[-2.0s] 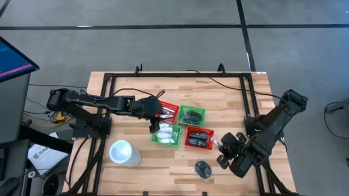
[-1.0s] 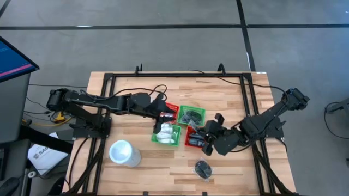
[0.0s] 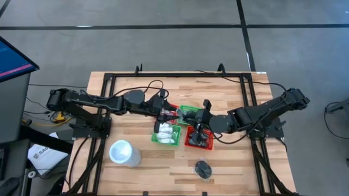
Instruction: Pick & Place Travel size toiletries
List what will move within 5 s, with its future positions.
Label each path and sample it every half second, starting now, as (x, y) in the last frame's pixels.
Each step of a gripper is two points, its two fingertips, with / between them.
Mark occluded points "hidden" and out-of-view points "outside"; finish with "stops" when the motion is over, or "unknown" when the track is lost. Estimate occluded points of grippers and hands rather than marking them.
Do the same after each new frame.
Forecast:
silver nail clipper in clear wrapper: (181, 113) (178, 111) (177, 111) (177, 111) (177, 110) (174, 105) (168, 99) (161, 101) (160, 107) (162, 110) (163, 111)
robot's left gripper: (181, 112)/(180, 117) (181, 110)/(181, 115) (181, 112)/(180, 115) (181, 114)/(180, 115) (181, 111)/(181, 113) (178, 105)/(178, 106) (171, 98)/(172, 100) (164, 100)/(164, 101) (161, 103)/(162, 104) (163, 105)/(164, 106) (164, 106)/(165, 108)
robot's right gripper: (184, 119)/(184, 117) (181, 114)/(181, 112) (180, 115)/(181, 113) (180, 116)/(181, 113) (184, 116)/(186, 111) (190, 118)/(193, 111) stops

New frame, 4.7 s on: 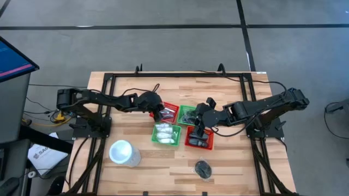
robot's left gripper: (164, 106)/(164, 108) (164, 106)/(165, 108) (164, 105)/(166, 108) (166, 107)/(167, 110) (168, 106)/(169, 108) (168, 109)/(169, 112) (169, 113)/(170, 116) stops
robot's right gripper: (189, 118)/(192, 112) (189, 118)/(192, 112) (189, 118)/(192, 112) (189, 118)/(192, 112) (190, 119)/(192, 113) (197, 141)/(199, 135) (203, 163)/(204, 156) (212, 174)/(213, 168) stops

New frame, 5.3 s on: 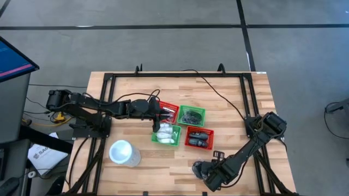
round black item in clear bag: (200, 170) (196, 168) (195, 168) (195, 168) (195, 168) (194, 168) (194, 168) (195, 167) (195, 166) (197, 165) (202, 154)
robot's left gripper: (170, 113)/(170, 116) (170, 113)/(170, 116) (170, 124)/(170, 127) (172, 146)/(171, 149) (180, 155)/(179, 158) (185, 164)/(184, 166) (187, 168)/(186, 169) (187, 168)/(186, 169) (187, 168)/(187, 169) (190, 167)/(190, 168) (191, 165)/(190, 167)
robot's right gripper: (212, 172)/(213, 167) (208, 172)/(208, 167) (207, 171)/(208, 166) (206, 172)/(207, 164) (206, 172)/(207, 164) (206, 172)/(207, 164) (205, 172)/(206, 165) (202, 171)/(203, 164) (203, 167)/(203, 167) (205, 166)/(205, 166) (211, 154)/(211, 154)

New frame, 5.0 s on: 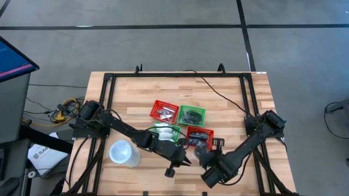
round black item in clear bag: (202, 154) (201, 139) (200, 125) (199, 113) (198, 112) (196, 112) (195, 114) stops
robot's right gripper: (211, 154)/(211, 154) (210, 140)/(210, 140) (212, 125)/(212, 125) (210, 113)/(210, 113) (207, 112)/(207, 112) (204, 113)/(204, 113) (203, 117)/(203, 117) (202, 119)/(202, 119) (201, 119)/(201, 119) (200, 120)/(202, 117) (201, 122)/(202, 116)

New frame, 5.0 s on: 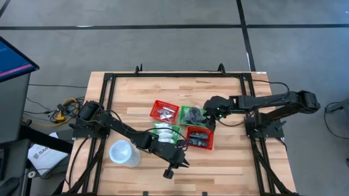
robot's left gripper: (189, 166)/(188, 168) (180, 160)/(179, 162) (156, 131)/(156, 133) (148, 116)/(148, 118) (149, 109)/(149, 111) (143, 113)/(142, 114) stops
robot's right gripper: (201, 122)/(202, 116) (204, 127)/(205, 121) (210, 126)/(211, 118) (214, 126)/(214, 117) (214, 117)/(214, 111) (215, 120)/(215, 114) (215, 120)/(215, 114) (214, 120)/(215, 114) (215, 118)/(216, 113) stops

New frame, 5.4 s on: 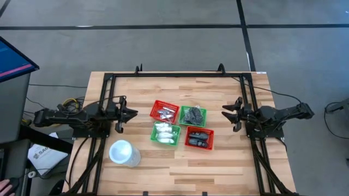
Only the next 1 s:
robot's left gripper: (139, 113)/(138, 114) (135, 110)/(134, 112) (132, 109)/(132, 111)

